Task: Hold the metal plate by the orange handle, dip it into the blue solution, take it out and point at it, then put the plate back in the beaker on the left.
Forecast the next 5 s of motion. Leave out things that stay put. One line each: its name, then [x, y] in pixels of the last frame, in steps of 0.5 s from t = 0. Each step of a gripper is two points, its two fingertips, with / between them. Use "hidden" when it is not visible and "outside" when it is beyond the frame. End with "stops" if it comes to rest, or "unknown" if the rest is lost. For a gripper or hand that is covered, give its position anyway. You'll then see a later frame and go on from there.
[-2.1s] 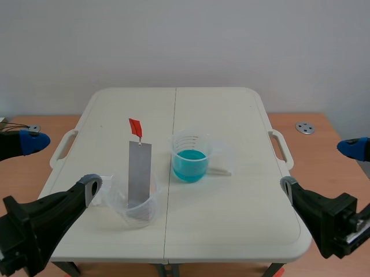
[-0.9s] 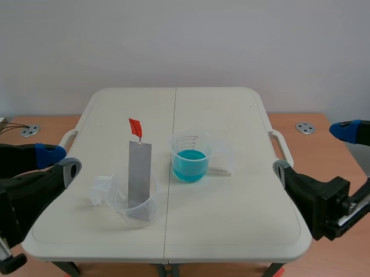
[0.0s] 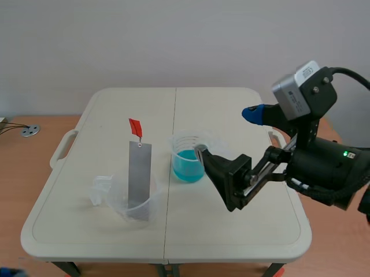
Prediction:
metal plate with orange handle: [139, 177] [139, 177] [139, 177] [139, 177] [139, 177] [139, 177] [137, 178] [134, 179] [132, 179] [127, 181] [117, 169]
robot's left gripper: [23, 276]/[23, 276] outside outside outside outside outside outside outside outside outside outside
robot's right gripper: [206, 146]/[250, 116] [168, 135]/[211, 110] [142, 142]/[180, 116] [114, 139]/[155, 113] [99, 150]/[141, 121] [104, 152]/[140, 127] [112, 149]/[135, 133] [116, 143]/[130, 134] [122, 137]/[123, 136] [114, 138]/[115, 137] [102, 126]/[103, 125]

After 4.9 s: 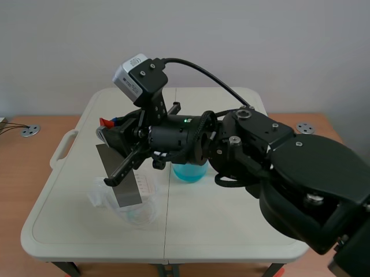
metal plate with orange handle: [119, 172] [112, 159] [113, 134] [155, 96] [184, 72] [202, 76] [197, 81] [195, 86] [191, 86] stops
robot's left gripper: outside outside outside outside outside [26, 158]/[26, 158] [103, 140]/[103, 140] [135, 134]/[135, 134] [147, 134]/[147, 134] [163, 134]/[163, 134] [145, 130]/[145, 130]
robot's right gripper: [105, 129]/[106, 129] [101, 111]/[102, 110] [104, 78]/[105, 77] [140, 32]/[141, 31] [188, 9]/[189, 8] [204, 20]/[205, 19] [195, 28]/[196, 27] [193, 32]/[194, 31] stops

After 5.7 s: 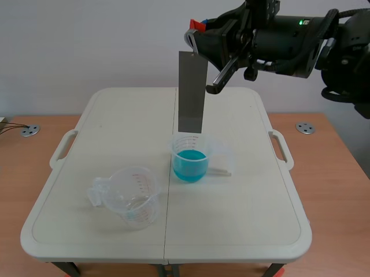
metal plate with orange handle: [192, 88] [193, 95] [192, 117] [192, 136] [191, 140] [191, 140] [191, 140] [191, 140] [191, 140] [191, 139] [191, 136]
robot's right gripper: [194, 34]/[195, 34] [192, 36]/[193, 35] [196, 75]/[197, 75] [194, 98]/[195, 98] [192, 104]/[192, 104] [192, 104]/[192, 104] [192, 104]/[192, 104] [191, 104]/[192, 104] [191, 104]/[192, 104] [191, 104]/[192, 104] [190, 98]/[191, 98]

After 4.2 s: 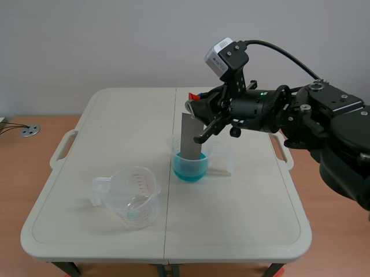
metal plate with orange handle: [191, 140] [191, 138] [190, 130] [186, 111] [189, 85] [186, 76] stops
robot's left gripper: outside outside outside outside outside outside [79, 147]/[79, 147] [125, 130]/[125, 130] [151, 121]/[151, 121] stops
robot's right gripper: [191, 104]/[192, 104] [191, 104]/[192, 104] [192, 88]/[192, 87] [181, 66]/[182, 65] [189, 29]/[190, 28] [184, 17]/[185, 16] stops

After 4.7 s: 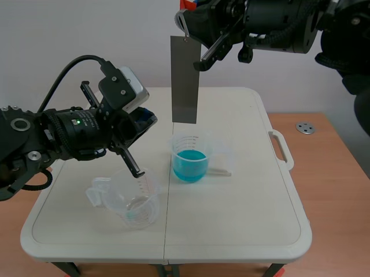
metal plate with orange handle: [185, 74] [185, 74] [185, 74] [180, 75] [162, 83] [134, 103] [116, 126] [104, 131] [105, 144] [111, 154] [118, 164]
robot's left gripper: [152, 120]/[152, 120] [137, 109]/[137, 109] outside outside outside outside stops
robot's right gripper: [184, 17]/[185, 16] [184, 17]/[185, 16] [184, 16]/[185, 16] [182, 14]/[183, 13] [151, 18]/[152, 17] [118, 45]/[119, 44] [93, 72]/[94, 71] [79, 77]/[80, 76] [81, 92]/[82, 91] [92, 103]/[93, 102] [111, 113]/[112, 113]

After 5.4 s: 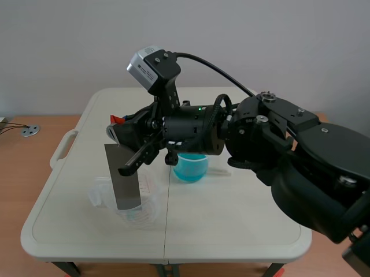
metal plate with orange handle: [123, 173] [128, 178] [130, 179] [133, 179] [136, 177] [139, 176] stops
robot's left gripper: outside outside outside outside outside outside outside [14, 207]/[80, 229] [6, 151]/[86, 173] outside/[83, 145] [2, 108]/[85, 139]
robot's right gripper: [116, 130]/[116, 129] [123, 139]/[124, 138] [123, 140]/[125, 139] [122, 140]/[125, 139] [106, 135]/[143, 116] [141, 125]/[178, 104] [172, 124]/[212, 100] [213, 147]/[256, 120] [244, 183]/[288, 154] [256, 189]/[301, 160] [256, 189]/[301, 160]

